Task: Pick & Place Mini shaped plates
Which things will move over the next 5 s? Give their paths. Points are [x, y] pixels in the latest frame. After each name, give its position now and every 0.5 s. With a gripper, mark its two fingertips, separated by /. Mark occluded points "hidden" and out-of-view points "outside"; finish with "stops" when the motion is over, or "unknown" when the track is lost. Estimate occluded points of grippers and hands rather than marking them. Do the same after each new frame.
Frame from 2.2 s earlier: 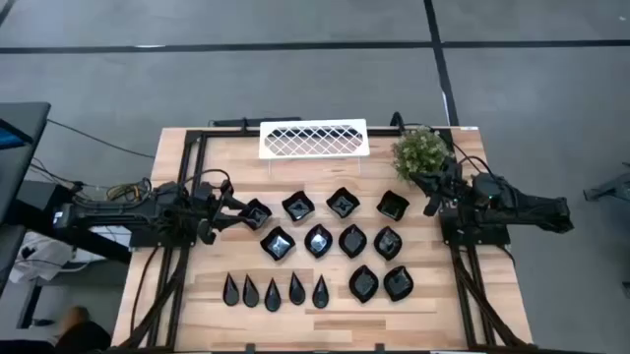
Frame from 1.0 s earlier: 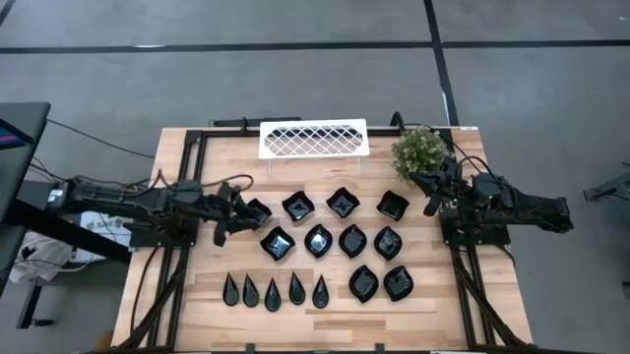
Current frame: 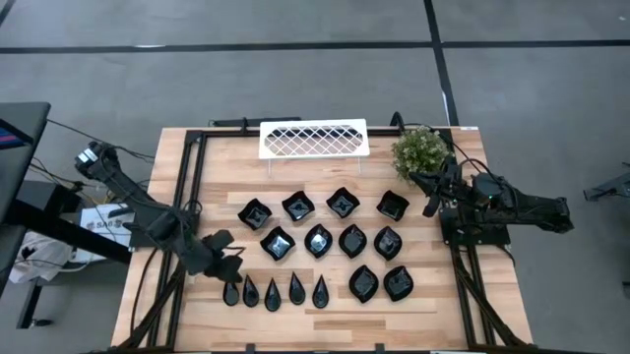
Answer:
robot's left gripper: [233, 280]/[240, 282] [213, 287]/[223, 289] [214, 287]/[223, 290] [216, 285]/[225, 287] [224, 290]/[233, 292] [222, 293]/[231, 295] [216, 298]/[225, 299] [223, 293]/[233, 293] [215, 299]/[226, 300] [215, 292]/[225, 292] [219, 289]/[228, 290]

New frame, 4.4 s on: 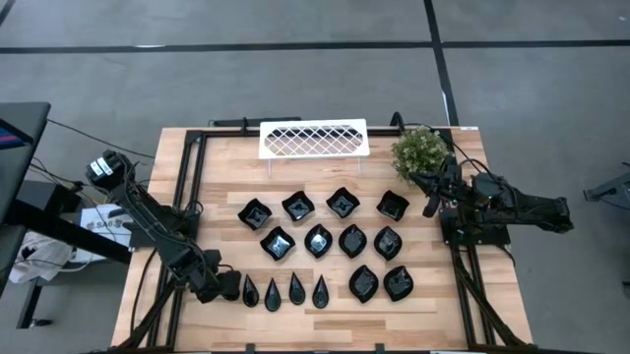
black teardrop plate: [231, 286] [232, 287] [232, 287] [232, 289] [234, 282] [242, 263] [249, 244] [262, 208] [276, 168] [288, 142] [283, 127]
robot's left gripper: [214, 293]/[224, 294] [218, 289]/[228, 290] [223, 288]/[227, 288] [225, 288]/[227, 288] [226, 289]/[226, 289] [225, 283]/[225, 283] [244, 248]/[244, 248] [264, 191]/[264, 191] [274, 163]/[274, 163] [285, 137]/[285, 137] [279, 125]/[279, 125]

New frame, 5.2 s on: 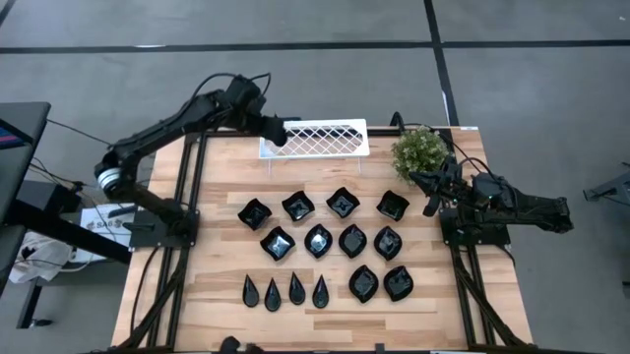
black teardrop plate: [279, 132] [275, 140] [274, 138] [274, 138] [274, 138] [274, 138] [273, 140] stops
robot's left gripper: [274, 130]/[274, 130] [270, 139]/[270, 139] [269, 138]/[269, 138] [271, 137]/[271, 137] [271, 137]/[271, 137] [270, 136]/[270, 136] [270, 136]/[270, 136] [268, 142]/[270, 142] [266, 139]/[272, 141] [256, 127]/[263, 128] [249, 165]/[255, 167]

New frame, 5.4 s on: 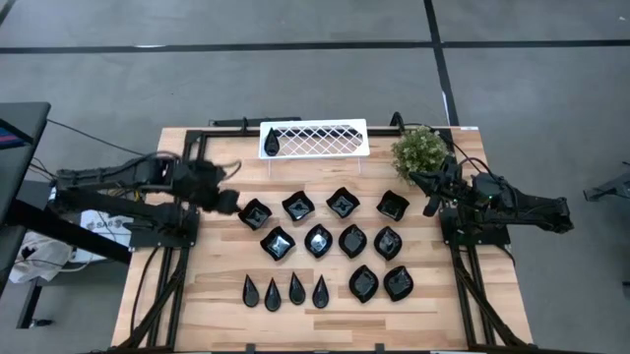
black teardrop plate: [250, 292] [250, 292] [250, 292] [250, 292] [250, 292] [250, 292] [250, 292] [250, 292] [251, 291] [250, 292] [256, 270]
robot's left gripper: [235, 211]/[241, 212] [220, 254]/[228, 256] [234, 278]/[242, 280] [236, 287]/[246, 289] [237, 286]/[246, 288] [238, 287]/[247, 289] [241, 287]/[247, 288] [242, 286]/[247, 287] [243, 287]/[248, 287] [246, 287]/[246, 287] [246, 278]/[246, 278]

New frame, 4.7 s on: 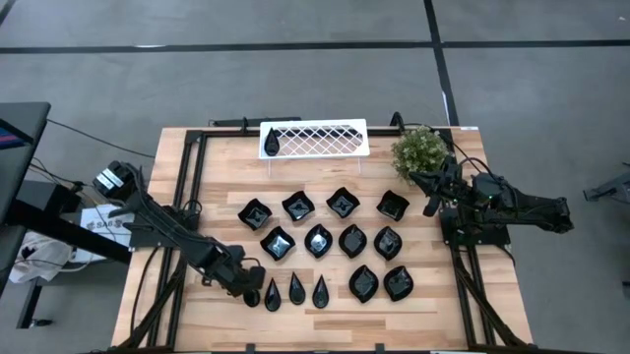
black teardrop plate: [250, 292] [260, 250] [269, 201] [276, 149] [281, 131] [274, 136] [271, 138] stops
robot's left gripper: [246, 287]/[246, 287] [256, 251]/[257, 251] [270, 186]/[270, 186] [270, 140]/[270, 140] [276, 124]/[276, 124] [270, 126]/[270, 126] [268, 135]/[268, 136] [268, 132]/[269, 133] [268, 130]/[270, 132] [265, 136]/[266, 137] [264, 191]/[266, 193]

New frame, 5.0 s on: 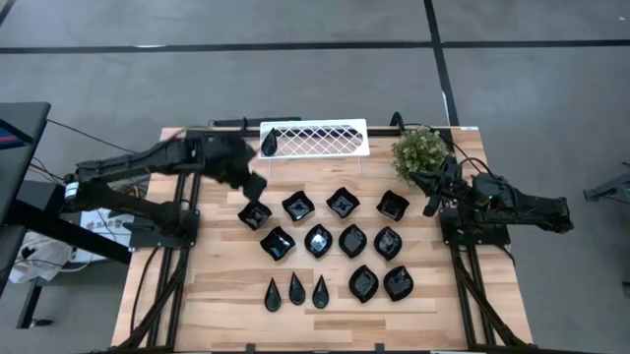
black teardrop plate: [273, 296] [273, 296] [273, 296] [273, 296] [273, 296] [273, 296] [273, 296] [273, 296] [273, 295] [279, 278] [287, 233]
robot's left gripper: [265, 186]/[267, 188] [255, 242]/[262, 244] [250, 283]/[258, 284] [255, 288]/[263, 288] [263, 288]/[271, 289] [263, 284]/[270, 285] [263, 285]/[270, 287] [264, 287]/[271, 289] [269, 289]/[270, 289] [276, 274]/[276, 274] [285, 225]/[285, 225]

